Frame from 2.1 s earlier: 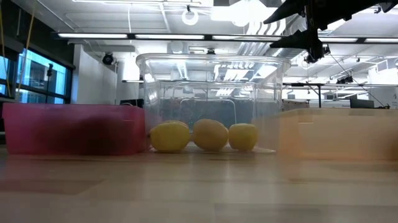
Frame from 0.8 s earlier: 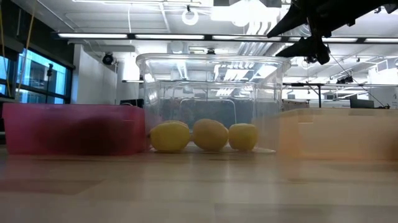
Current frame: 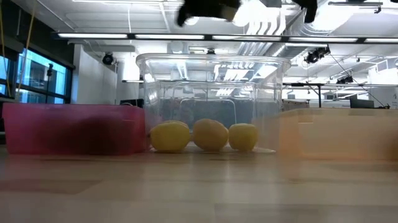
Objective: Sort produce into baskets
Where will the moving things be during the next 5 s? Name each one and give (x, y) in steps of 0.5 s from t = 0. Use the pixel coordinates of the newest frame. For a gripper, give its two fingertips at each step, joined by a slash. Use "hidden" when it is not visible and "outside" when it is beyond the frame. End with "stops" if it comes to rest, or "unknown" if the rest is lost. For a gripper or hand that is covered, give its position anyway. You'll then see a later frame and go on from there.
robot's left gripper: (230, 17)/(234, 9) (282, 25)/(289, 20) (282, 49)/(293, 39) (251, 34)/(264, 19) outside outside outside outside outside outside outside
robot's right gripper: outside outside outside outside outside/(275, 6) outside/(267, 19) (259, 5)/(262, 29) (259, 5)/(262, 29) (259, 5)/(262, 29) (259, 5)/(262, 30) (262, 10)/(265, 34)

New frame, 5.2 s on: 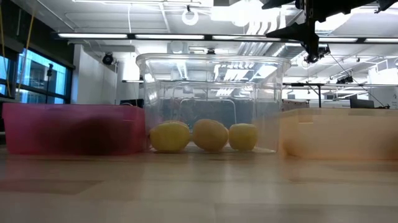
robot's left gripper: outside outside outside (205, 4)/outside (257, 46)/(264, 42) (268, 43)/(277, 35) (264, 34)/(276, 20) (183, 38)/(195, 26) (137, 67)/(152, 58) (152, 64)/(160, 55) (150, 65)/(158, 56)
robot's right gripper: (262, 11)/(266, 35) (262, 11)/(266, 36) outside/(261, 17) outside outside outside outside outside/(284, 5) (290, 69)/(305, 80) (310, 118)/(329, 124) (318, 128)/(337, 129)

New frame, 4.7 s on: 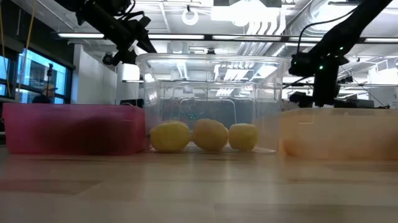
white garlic bulb: hidden hidden hidden hidden (283, 97) (292, 85) (318, 90) hidden hidden hidden hidden
robot's left gripper: (149, 66)/(158, 56) (150, 65)/(158, 56) (148, 68)/(157, 58) (145, 72)/(154, 63) (148, 66)/(155, 56) (163, 37)/(165, 22) (176, 6)/outside outside outside (106, 9)/(105, 8) (107, 22)/(107, 22)
robot's right gripper: (311, 124)/(329, 128) (316, 131)/(333, 131) (314, 140)/(330, 137) (321, 140)/(326, 139) (300, 113)/(301, 112) (283, 73)/(284, 74) (326, 90)/(326, 91) (318, 80)/(324, 88) (287, 4)/(291, 21) (298, 9)/(298, 11) (340, 12)/(340, 12)

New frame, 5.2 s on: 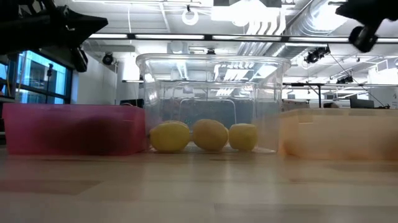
robot's right gripper: (336, 15)/(336, 15) (324, 13)/(324, 13) (320, 52)/(320, 52) (320, 65)/(320, 65) stops

